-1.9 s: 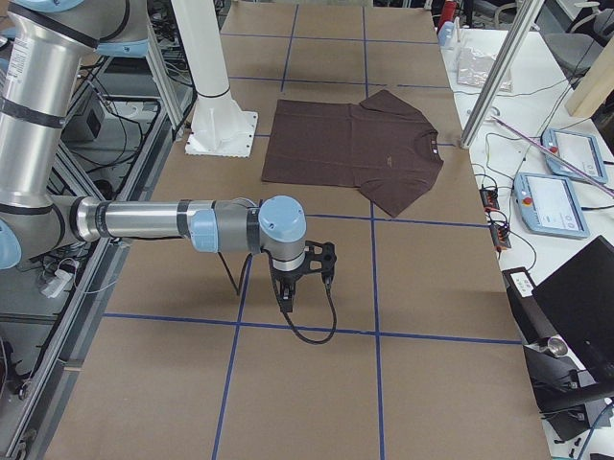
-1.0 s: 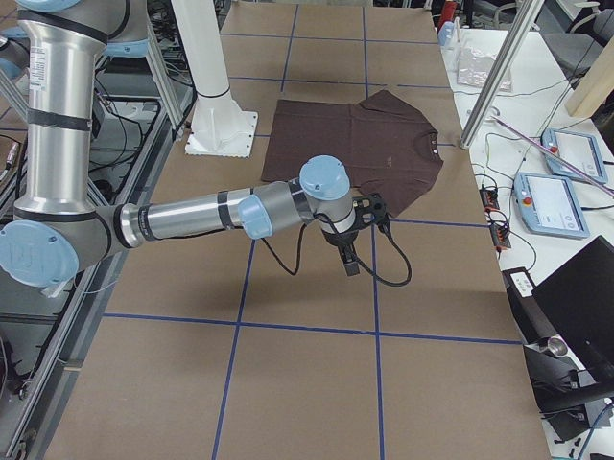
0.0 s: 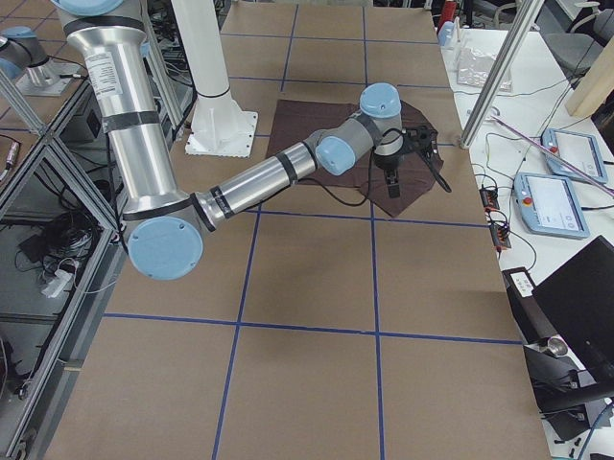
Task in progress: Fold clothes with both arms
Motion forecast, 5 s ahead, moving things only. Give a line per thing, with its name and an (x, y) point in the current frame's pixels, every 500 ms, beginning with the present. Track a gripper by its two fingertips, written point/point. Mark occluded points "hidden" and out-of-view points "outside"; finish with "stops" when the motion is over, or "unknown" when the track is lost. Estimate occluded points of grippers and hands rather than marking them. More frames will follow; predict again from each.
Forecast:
robot's right gripper: (390, 170)/(395, 196) (400, 170)/(400, 189) (396, 190)/(396, 205) (393, 201)/(393, 214) (393, 206)/(393, 217) (393, 208)/(393, 219) (394, 209)/(394, 212) (399, 192)/(399, 192) (393, 167)/(393, 167) (391, 164)/(391, 164) (398, 158)/(396, 165)

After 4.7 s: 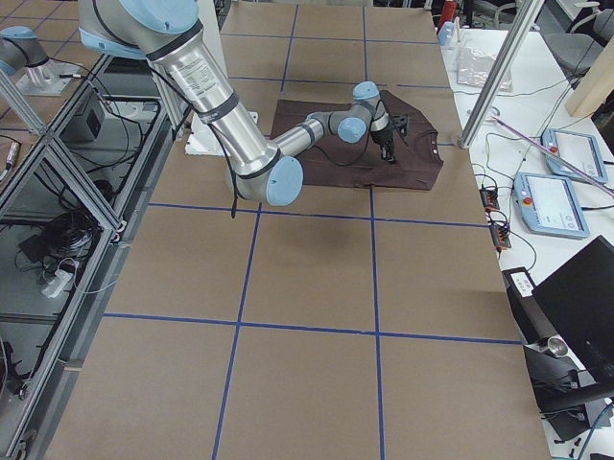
robot's left gripper: outside outside outside/(362, 2) (374, 31)/(369, 38) (384, 63)/(383, 68) (388, 77)/(388, 84) (385, 86)/(385, 92) (381, 91)/(381, 97) (382, 94)/(382, 96) (385, 95)/(385, 95) (387, 102)/(387, 102)
robot's right gripper: (393, 163)/(393, 163) (401, 151)/(399, 162) (404, 145)/(406, 164) (392, 183)/(401, 208) (379, 205)/(389, 232) stops

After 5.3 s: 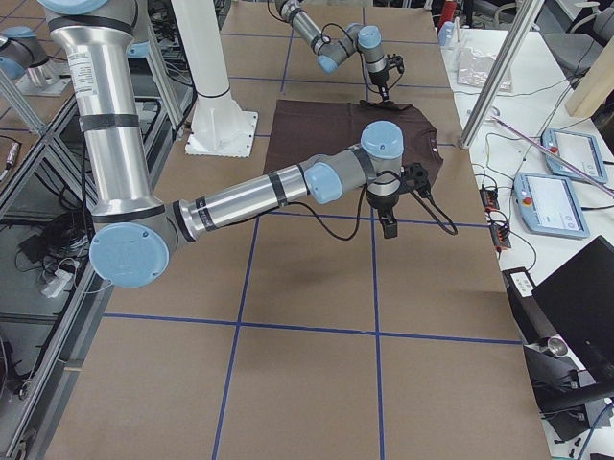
robot's left gripper: (385, 105)/(385, 106) (384, 102)/(384, 109) (373, 93)/(372, 104) (345, 90)/(343, 99) (310, 90)/(308, 98) (287, 97)/(288, 102) (282, 97)/(282, 104) (279, 99)/(279, 105) stops
robot's right gripper: (378, 209)/(388, 235) (379, 206)/(388, 232) (367, 183)/(371, 208) (337, 155)/(335, 177) (294, 147)/(288, 166) (283, 147)/(277, 166) stops

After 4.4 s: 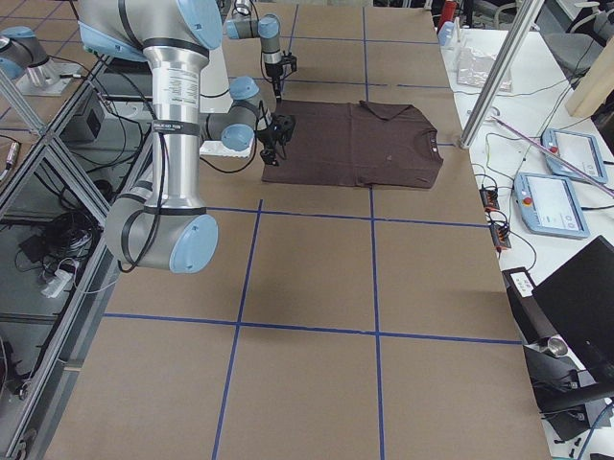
robot's right gripper: (283, 146)/(277, 165) (283, 146)/(277, 165) (283, 146)/(277, 165) (283, 146)/(277, 165) (283, 146)/(277, 165) (283, 145)/(277, 165) (279, 146)/(273, 165) (277, 156)/(271, 169) (273, 168)/(268, 179) (270, 172)/(265, 183) (267, 176)/(265, 181)

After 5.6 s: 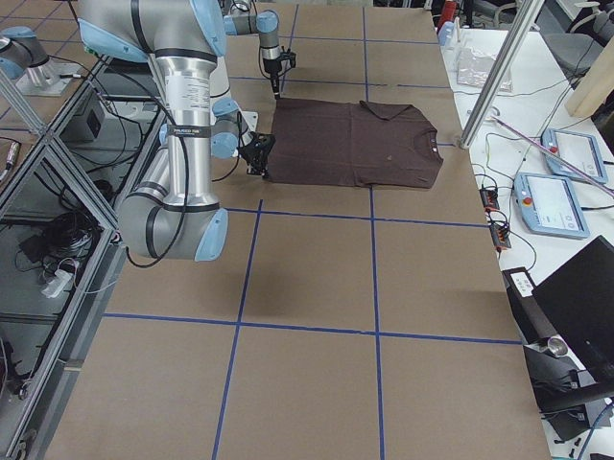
dark brown T-shirt: (352, 145) (342, 140) (333, 135) (331, 134) (335, 135) (347, 136) (353, 139) stops
robot's left gripper: (277, 101)/(277, 101) (277, 100)/(277, 100) (268, 73)/(268, 73) (267, 53)/(267, 53) (301, 51)/(301, 51) (331, 52)/(331, 52) (356, 70)/(356, 70) (370, 86)/(370, 86) (375, 95)/(375, 95) (374, 97)/(374, 97) (370, 86)/(369, 95)
robot's right gripper: (267, 176)/(266, 179) (267, 175)/(267, 175) (257, 148)/(257, 149) (252, 131)/(252, 132) (281, 127)/(281, 127) (315, 132)/(314, 132) (342, 143)/(342, 143) (362, 162)/(362, 162) (368, 176)/(368, 176) (370, 179)/(369, 179) (373, 168)/(369, 179)

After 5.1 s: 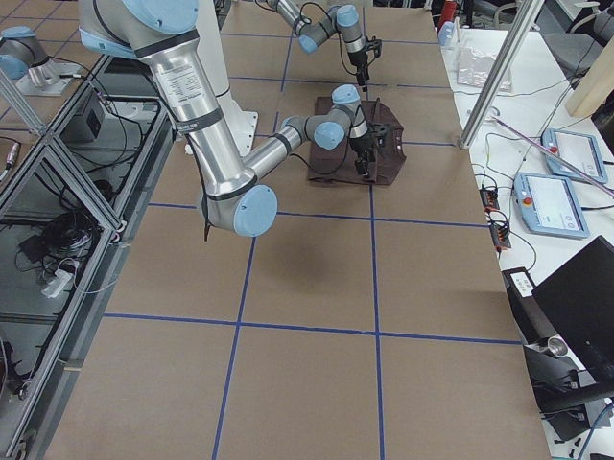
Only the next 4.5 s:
dark brown T-shirt: (355, 142) (355, 142) (355, 142) (355, 142) (355, 142) (355, 142) (356, 138) (361, 128) (375, 122) (387, 116)
robot's left gripper: (365, 82)/(363, 92) (331, 87)/(330, 96) (319, 96)/(319, 102) (318, 97)/(318, 103) (318, 99)/(318, 104) (317, 102)/(317, 103) (322, 98)/(322, 98) (353, 82)/(353, 82) (393, 81)/(393, 81) (406, 80)/(406, 82)
robot's right gripper: (372, 163)/(368, 178) (370, 158)/(365, 175) (370, 158)/(365, 175) (369, 158)/(365, 176) (370, 158)/(365, 176) (369, 159)/(365, 176) (369, 159)/(365, 176) (369, 158)/(365, 176) (368, 153)/(364, 171) (363, 146)/(359, 164)

